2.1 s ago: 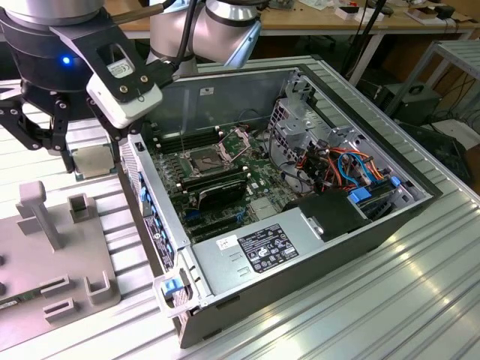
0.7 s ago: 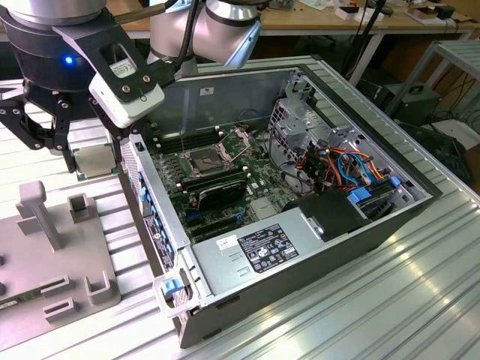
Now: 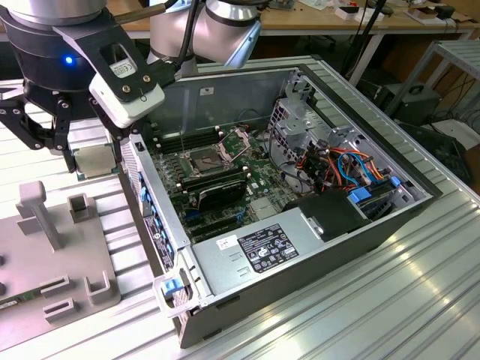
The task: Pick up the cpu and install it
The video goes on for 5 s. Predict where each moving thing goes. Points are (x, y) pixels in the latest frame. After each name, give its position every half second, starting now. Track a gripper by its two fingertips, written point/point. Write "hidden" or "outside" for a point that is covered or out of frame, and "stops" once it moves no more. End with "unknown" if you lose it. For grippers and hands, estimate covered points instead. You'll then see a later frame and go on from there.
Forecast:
silver square CPU: (96, 161) (103, 160) (110, 158) (118, 157) (126, 155) (133, 153) (139, 152) (146, 151) (153, 149) (159, 148) (164, 146)
gripper: (118, 163)/(79, 170) (123, 161)/(85, 169) (132, 160)/(94, 167) (139, 158)/(102, 165) (146, 157)/(109, 164) (152, 155)/(117, 162) (159, 154)/(124, 161) (165, 153)/(130, 159) (171, 151)/(137, 158) (177, 150)/(144, 156) (183, 149)/(150, 155)

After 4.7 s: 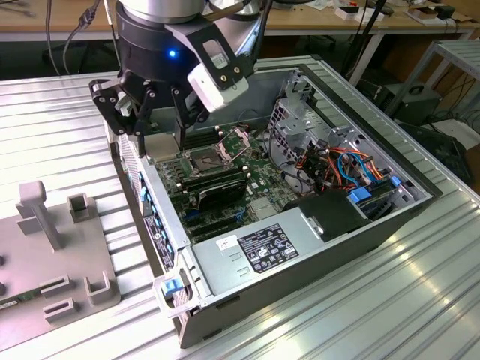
silver square CPU: (161, 147) (166, 146) (172, 145) (177, 144) (182, 142) (192, 141) (201, 139) (211, 137) (220, 135) (228, 134) (236, 132)
gripper: (179, 150)/(146, 156) (185, 148)/(153, 155) (191, 147)/(159, 153) (192, 147)/(160, 153) (198, 146)/(167, 152) (206, 144)/(176, 150) (216, 142)/(187, 147) (225, 140)/(196, 146) (234, 138)/(206, 143) (241, 137)/(214, 142) (247, 135)/(221, 140)

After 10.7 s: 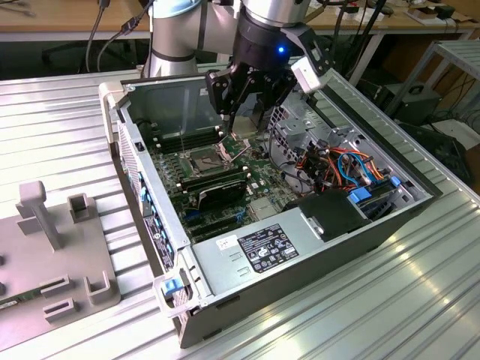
silver square CPU: (244, 127) (239, 123) (235, 122) (232, 122) (230, 123) (228, 124) (226, 124) (225, 126) (224, 128) stops
gripper: (252, 129)/(228, 133) (247, 126)/(223, 130) (242, 124)/(219, 128) (239, 125)/(216, 128) (236, 126)/(213, 130) (235, 126)/(213, 130) (235, 127)/(213, 131) (234, 130)/(212, 134) (233, 132)/(211, 136) stops

